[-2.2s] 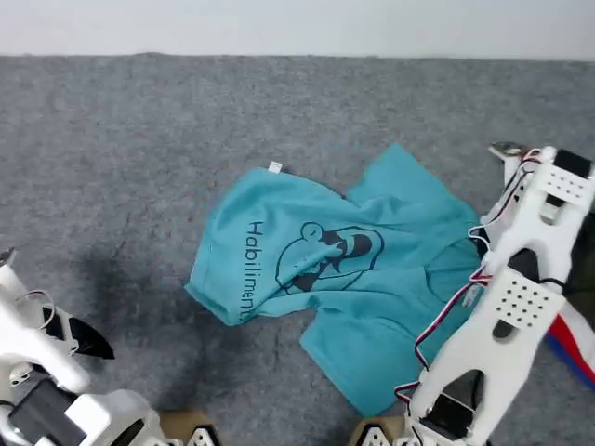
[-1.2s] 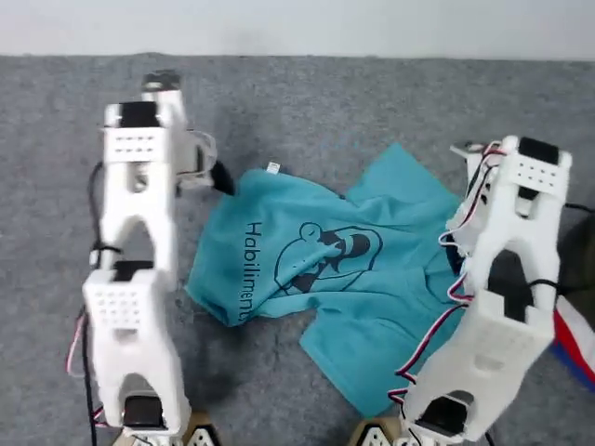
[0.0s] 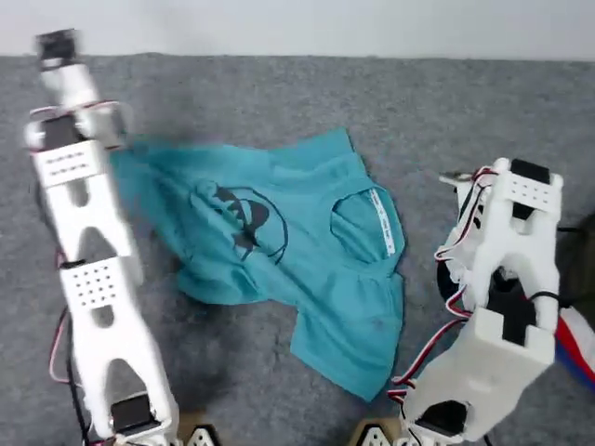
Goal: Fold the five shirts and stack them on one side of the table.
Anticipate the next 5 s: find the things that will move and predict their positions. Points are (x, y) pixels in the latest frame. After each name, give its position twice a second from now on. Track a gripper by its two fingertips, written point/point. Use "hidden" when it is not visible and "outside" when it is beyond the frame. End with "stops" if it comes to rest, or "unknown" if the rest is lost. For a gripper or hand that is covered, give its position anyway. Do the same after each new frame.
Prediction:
teal T-shirt: (280, 243) (278, 243) (277, 243) (282, 242) (336, 243) (336, 243) (336, 243) (339, 242) (339, 242) (335, 242) (286, 241)
left gripper: (128, 147)/(125, 150) (118, 161)/(106, 165) (66, 205)/(54, 207) (107, 284)/(101, 284) (158, 283)/(152, 283) (251, 309)/(238, 305) (261, 317)/(245, 311) (278, 306)/(272, 305) (279, 294)/(274, 293) (242, 287)/(237, 286) (111, 273)/(107, 274)
right gripper: (448, 305)/(455, 308) (383, 295)/(395, 299) (361, 317)/(366, 317) (381, 283)/(386, 284) (462, 292)/(467, 295) (453, 270)/(482, 275) (451, 272)/(479, 277) (449, 274)/(478, 278) (448, 277)/(477, 281) stops

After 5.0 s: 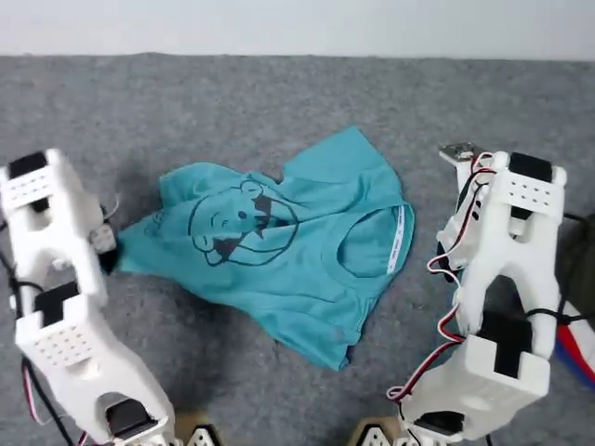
teal T-shirt: (286, 241) (282, 243) (268, 248) (261, 251) (263, 251) (269, 264) (274, 271) stops
left gripper: (111, 273)/(107, 274) (120, 318)/(115, 319) (101, 338)/(97, 339) (112, 320)/(84, 336) (98, 290)/(88, 294) (91, 281)/(87, 281) (91, 281)/(87, 281) (123, 317)/(118, 316) (168, 330)/(142, 325) (174, 344)/(156, 341) (159, 332)/(154, 332)
right gripper: (447, 280)/(476, 283) (383, 286)/(400, 288) (346, 361)/(367, 356) (317, 390)/(336, 388) (321, 367)/(329, 367) (367, 375)/(373, 375) (388, 356)/(394, 355) (382, 367)/(395, 364) (377, 384)/(390, 382) (373, 384)/(381, 384) (371, 358)/(377, 358)

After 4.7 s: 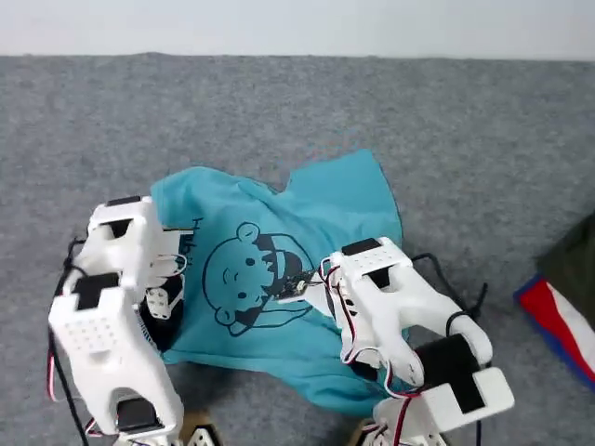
teal T-shirt: (278, 278) (275, 272) (271, 260) (271, 252) stops
left gripper: (166, 351)/(161, 351) (153, 319)/(149, 319) (165, 263)/(159, 263) (147, 256)/(141, 256) (138, 290)/(132, 290) (112, 304)/(106, 304) (115, 318)/(110, 317) (150, 335)/(140, 330) (172, 332)/(163, 328) (175, 336)/(170, 335) (177, 349)/(173, 347)
right gripper: (371, 380)/(377, 380) (372, 344)/(377, 344) (369, 289)/(375, 289) (384, 256)/(395, 257) (374, 330)/(387, 327) (372, 357)/(387, 354) (362, 342)/(380, 339) (358, 337)/(375, 335) (358, 337)/(375, 335) (358, 338)/(371, 337) (360, 335)/(368, 335)

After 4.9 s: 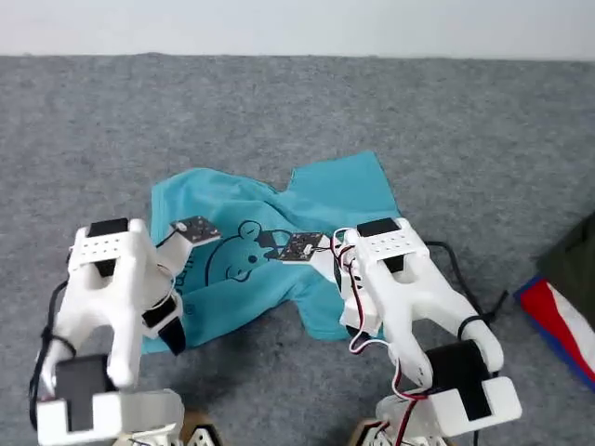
teal T-shirt: (273, 252) (277, 246) (280, 240) (285, 232) (292, 221) (290, 223) (288, 225) (287, 224) (287, 219) (300, 210) (300, 208)
left gripper: (178, 355)/(174, 353) (173, 325)/(168, 324) (168, 296)/(163, 295) (163, 255)/(159, 256) (160, 199)/(155, 200) (155, 199)/(142, 201) (150, 200)/(128, 203) (128, 274)/(106, 273) (119, 330)/(114, 329) (117, 349)/(112, 347) (123, 324)/(118, 323)
right gripper: (359, 340)/(367, 339) (365, 317)/(373, 316) (372, 294)/(378, 293) (380, 260)/(386, 260) (391, 212)/(397, 212) (384, 225)/(396, 225) (377, 238)/(394, 239) (366, 227)/(380, 227) (375, 204)/(381, 205) (397, 204)/(404, 205) (416, 213)/(430, 215)

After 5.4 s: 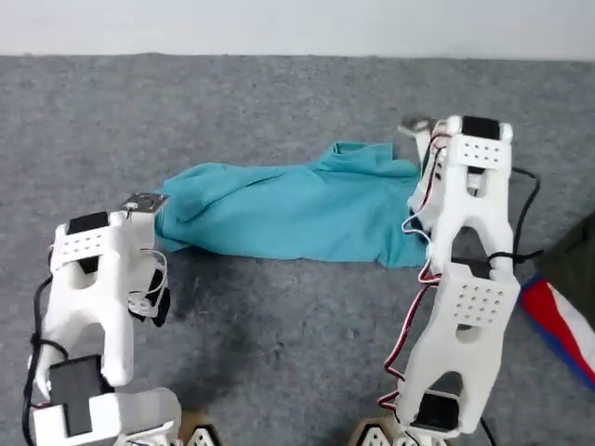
teal T-shirt: (300, 208) (300, 209) (320, 220) (339, 231) (355, 243) (355, 243) (354, 245) (335, 245) (309, 253) (283, 260) (257, 268)
left gripper: (161, 326)/(156, 325) (164, 331)/(159, 330) (158, 337)/(147, 335) (152, 344)/(135, 341) (173, 303)/(167, 301) (235, 261)/(214, 260) (233, 246)/(228, 246) (195, 248)/(190, 248) (164, 243)/(151, 243) (132, 238)/(113, 238) (100, 232)/(74, 232)
right gripper: (420, 237)/(437, 239) (397, 257)/(403, 258) (432, 273)/(438, 275) (467, 289)/(472, 292) (464, 292)/(470, 295) (435, 282)/(450, 284) (434, 284)/(449, 286) (434, 284)/(449, 286) (429, 285)/(444, 287) (424, 285)/(439, 287) (419, 285)/(434, 287)

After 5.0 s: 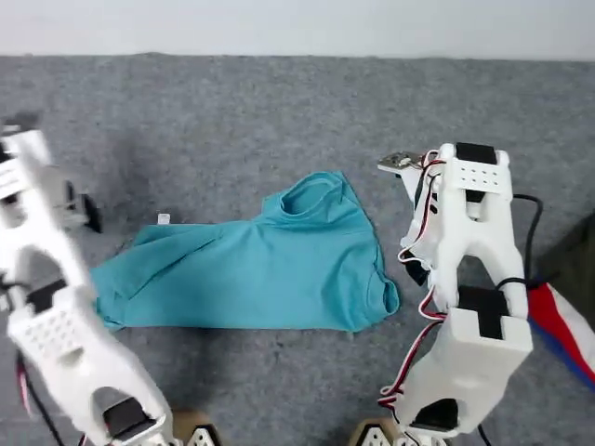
teal T-shirt: (257, 268) (262, 270) (268, 273) (273, 276) (275, 276) (275, 276) (275, 276) (268, 276) (250, 277) (197, 279) (144, 280)
left gripper: (100, 232)/(74, 232) (124, 255)/(105, 255) (148, 278)/(135, 278) (171, 300)/(165, 301) (197, 317)/(192, 317) (203, 317)/(197, 317) (209, 317)/(203, 317) (169, 300)/(163, 300) (121, 285)/(115, 285) (86, 292)/(81, 292) (52, 299)/(46, 300)
right gripper: (419, 285)/(434, 287) (419, 285)/(434, 287) (419, 285)/(434, 287) (418, 285)/(433, 287) (418, 285)/(433, 287) (418, 286)/(434, 288) (418, 287)/(434, 288) (416, 298)/(447, 285) (414, 308)/(458, 284) (413, 304)/(446, 290) (412, 301)/(434, 297)

